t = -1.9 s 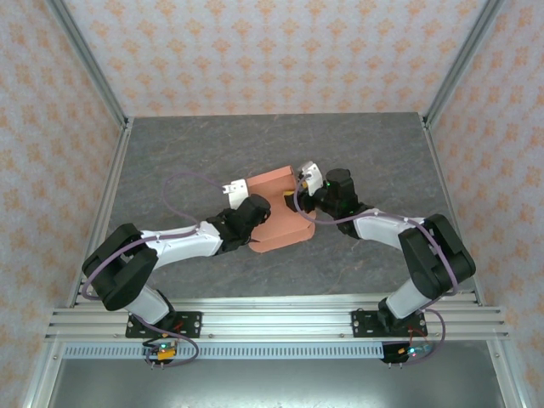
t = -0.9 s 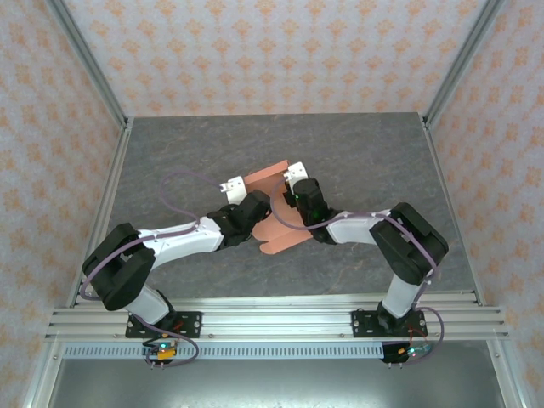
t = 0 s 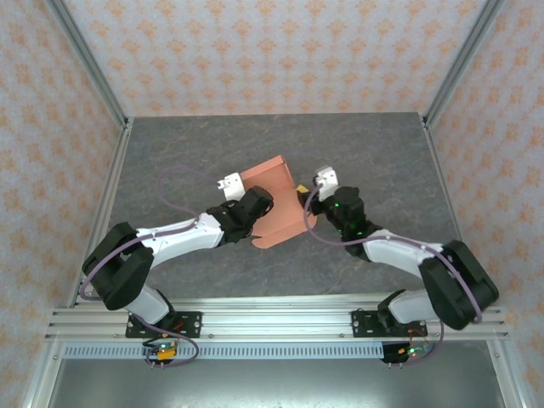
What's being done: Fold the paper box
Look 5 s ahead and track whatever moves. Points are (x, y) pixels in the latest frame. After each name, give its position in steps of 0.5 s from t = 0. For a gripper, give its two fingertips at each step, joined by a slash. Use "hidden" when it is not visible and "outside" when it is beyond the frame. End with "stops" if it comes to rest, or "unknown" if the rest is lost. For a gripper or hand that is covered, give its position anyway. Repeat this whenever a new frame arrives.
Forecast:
pink paper box: (276, 201) (275, 195) (276, 198) (275, 193) (280, 191) (285, 182) (291, 185) (292, 201) (290, 210) stops
robot's left gripper: (243, 197)/(243, 197) (246, 197)/(246, 196) (249, 200)/(249, 200) (247, 198)/(248, 198) (253, 200)/(253, 199) (257, 204)/(263, 197) (225, 197)/(246, 184) (221, 194)/(248, 191) (251, 207)/(273, 211) (266, 216)/(275, 217) (265, 210)/(273, 209)
robot's right gripper: (301, 186)/(318, 178) (309, 184)/(321, 193) (304, 199)/(314, 211) (313, 200)/(325, 213) (298, 211)/(304, 217) (297, 205)/(297, 205) (321, 183)/(321, 183) (322, 190)/(322, 189) (318, 200)/(318, 199) (318, 199)/(318, 199) (313, 190)/(325, 174)

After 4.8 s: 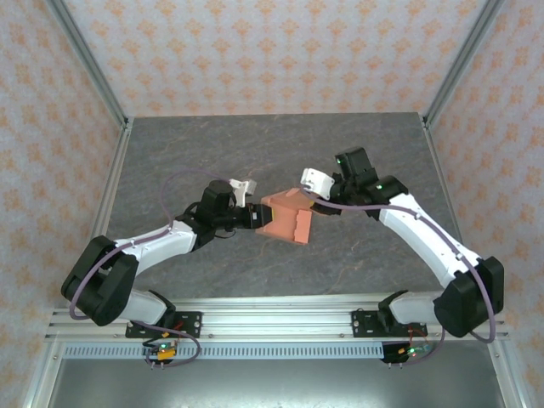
pink paper box: (288, 214) (289, 200) (291, 185) (292, 179) (293, 178) (293, 181) (294, 182) (294, 180) (292, 176) stops
robot's left gripper: (267, 214)/(275, 214) (262, 198)/(270, 195) (263, 194)/(271, 190) (265, 194)/(273, 191) (265, 193)/(273, 190) (268, 195)/(277, 194) (267, 195)/(276, 194) (267, 196)/(277, 195) (268, 196)/(277, 194) (266, 195)/(275, 194) (263, 190)/(272, 189)
robot's right gripper: (312, 202)/(317, 188) (322, 184)/(343, 176) (309, 205)/(323, 205) (297, 192)/(307, 192) (299, 194)/(303, 194) (298, 188)/(306, 188) (305, 181)/(319, 182) (301, 189)/(311, 188) (294, 187)/(301, 186) (293, 185)/(299, 185) (299, 182)/(312, 180)

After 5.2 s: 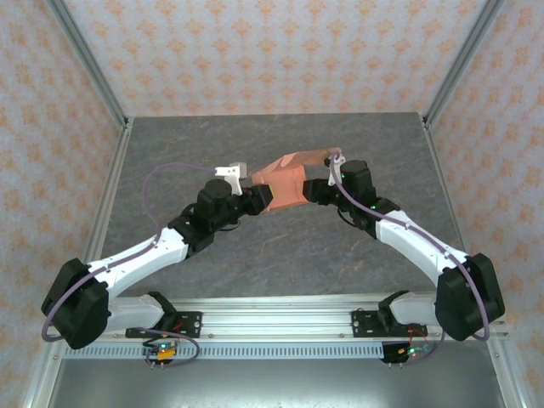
pink paper box: (290, 178) (287, 181) (292, 179) (290, 179) (296, 172) (298, 159) (295, 149) (293, 146) (293, 147) (294, 150) (295, 152)
robot's left gripper: (262, 189)/(271, 188) (261, 190)/(270, 189) (265, 191)/(274, 192) (264, 191)/(273, 192) (270, 186)/(277, 182) (276, 180)/(280, 172) (279, 176)/(280, 166) (280, 177)/(281, 167) (280, 176)/(281, 167) (279, 180)/(281, 171) (280, 180)/(283, 171)
robot's right gripper: (304, 185)/(318, 183) (300, 198)/(310, 197) (297, 199)/(305, 197) (296, 194)/(304, 193) (311, 181)/(322, 187) (336, 168)/(335, 185) (336, 164)/(328, 183) (330, 153)/(321, 171) (324, 160)/(320, 169) (320, 157)/(319, 173) (318, 153)/(316, 170)

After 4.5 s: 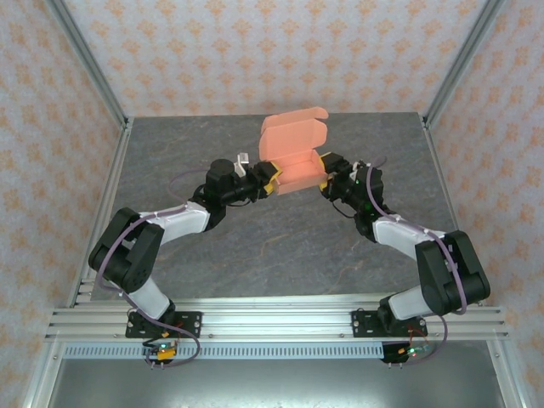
pink paper box: (294, 150) (295, 152) (296, 153) (295, 152) (295, 152) (295, 153) (296, 155) (299, 161) (299, 168) (297, 176) (294, 185)
robot's left gripper: (279, 180)/(281, 171) (280, 180)/(283, 171) (279, 181)/(282, 173) (279, 180)/(281, 171) (279, 181)/(281, 172) (279, 181)/(281, 172) (278, 182)/(281, 174) (280, 187)/(283, 178) (278, 189)/(281, 181) (274, 201)/(280, 195) (254, 198)/(269, 191)
robot's right gripper: (320, 157)/(319, 173) (318, 153)/(316, 170) (320, 152)/(317, 169) (319, 155)/(317, 165) (319, 155)/(318, 168) (318, 155)/(317, 169) (317, 161)/(318, 171) (322, 169)/(325, 177) (323, 166)/(329, 181) (336, 164)/(351, 174) (325, 178)/(344, 176)

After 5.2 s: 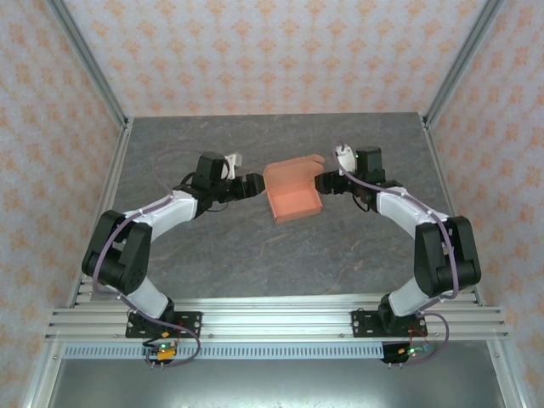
pink paper box: (293, 189) (293, 188) (292, 187) (292, 188) (290, 191) (288, 195) (291, 205) (289, 210) (289, 212) (286, 212) (285, 208)
robot's left gripper: (247, 189)/(264, 185) (250, 182)/(264, 180) (256, 178)/(266, 178) (255, 172)/(266, 172) (262, 175)/(269, 175) (266, 182)/(272, 181) (263, 200)/(271, 199) (246, 200)/(262, 198) (244, 180)/(266, 181) (244, 187)/(270, 187) (237, 165)/(258, 151)
robot's right gripper: (316, 179)/(333, 174) (310, 174)/(323, 168) (312, 170)/(325, 166) (312, 169)/(323, 165) (308, 172)/(313, 171) (309, 184)/(314, 184) (312, 202)/(320, 202) (317, 197)/(331, 195) (319, 181)/(336, 184) (309, 195)/(326, 203) (319, 185)/(326, 209)

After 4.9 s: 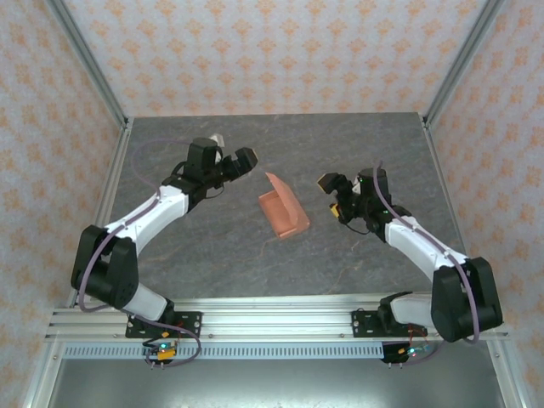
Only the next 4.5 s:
pink paper box: (285, 208) (284, 207) (287, 209) (291, 210) (293, 212) (293, 212) (293, 212) (295, 212) stops
robot's left gripper: (232, 171)/(254, 158) (236, 176)/(257, 164) (203, 179)/(229, 166) (207, 190)/(231, 179) (234, 191)/(258, 189) (244, 173)/(268, 164) (262, 189)/(277, 167) (272, 199)/(285, 175) (278, 200)/(289, 182) (273, 215)/(284, 202)
robot's right gripper: (319, 184)/(330, 205) (311, 193)/(327, 208) (270, 209)/(294, 199) (309, 198)/(337, 187) (325, 194)/(355, 194) (317, 188)/(331, 210) (325, 180)/(328, 205) (322, 180)/(324, 204) (320, 184)/(323, 207) (322, 198)/(330, 220)

